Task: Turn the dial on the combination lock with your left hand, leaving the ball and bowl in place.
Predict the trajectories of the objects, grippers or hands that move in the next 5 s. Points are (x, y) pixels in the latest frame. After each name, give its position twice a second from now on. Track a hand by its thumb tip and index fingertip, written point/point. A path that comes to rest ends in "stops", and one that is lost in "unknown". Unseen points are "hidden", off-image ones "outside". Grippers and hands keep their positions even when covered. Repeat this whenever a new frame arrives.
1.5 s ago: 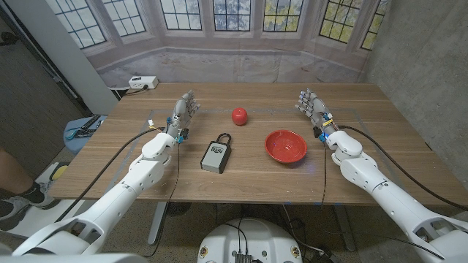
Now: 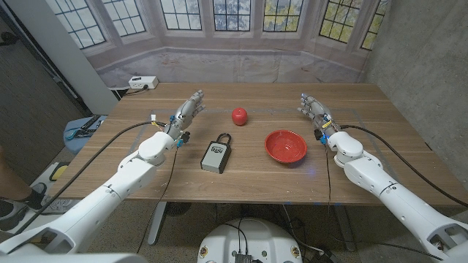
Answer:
left robot hand: (197, 99)/(201, 90) (199, 102)/(205, 94) (202, 105)/(208, 97) (205, 107)/(211, 101) (208, 112)/(215, 105) (212, 117)/(218, 109) (217, 123)/(219, 115) (219, 128)/(218, 120) (218, 131)/(216, 123) (216, 135)/(215, 127) (215, 136)/(216, 128)
right robot hand: (298, 109)/(303, 94) (299, 108)/(304, 93) (301, 108)/(306, 93) (303, 107)/(307, 93) (304, 107)/(308, 92) (305, 106)/(309, 91) (306, 104)/(310, 90) (306, 104)/(311, 89) (307, 105)/(312, 90) stops

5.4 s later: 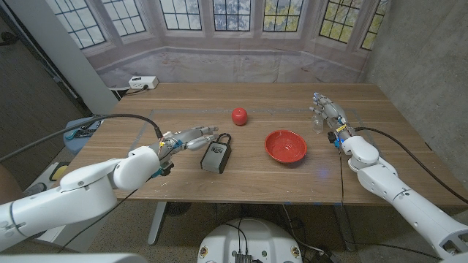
left robot hand: (215, 137)/(218, 129) (220, 137)/(222, 131) (222, 142)/(221, 131) (221, 146)/(219, 130) (222, 147)/(219, 130) (224, 147)/(220, 130) (226, 148)/(221, 130) (225, 148)/(220, 131) (225, 148)/(220, 131) (228, 147)/(221, 131) (229, 148)/(222, 132)
right robot hand: (310, 108)/(315, 93) (312, 109)/(317, 94) (314, 110)/(320, 96) (314, 111)/(320, 96) (314, 112)/(320, 97) stops

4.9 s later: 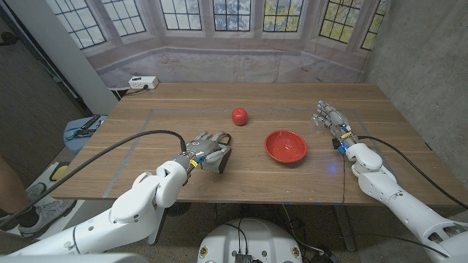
left robot hand: (230, 148)/(222, 132) (229, 148)/(222, 133) (228, 149)/(221, 134) (227, 150)/(220, 135) (227, 150)/(220, 136) (227, 150)/(219, 136) (227, 150)/(219, 137) (226, 152)/(218, 138) (224, 153)/(216, 140) stops

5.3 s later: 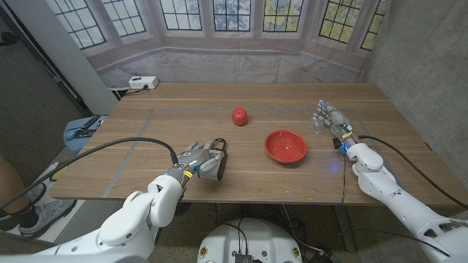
robot's left hand: (216, 158) (216, 158) (218, 142) (218, 139) (218, 139) (219, 139) (220, 139) stops

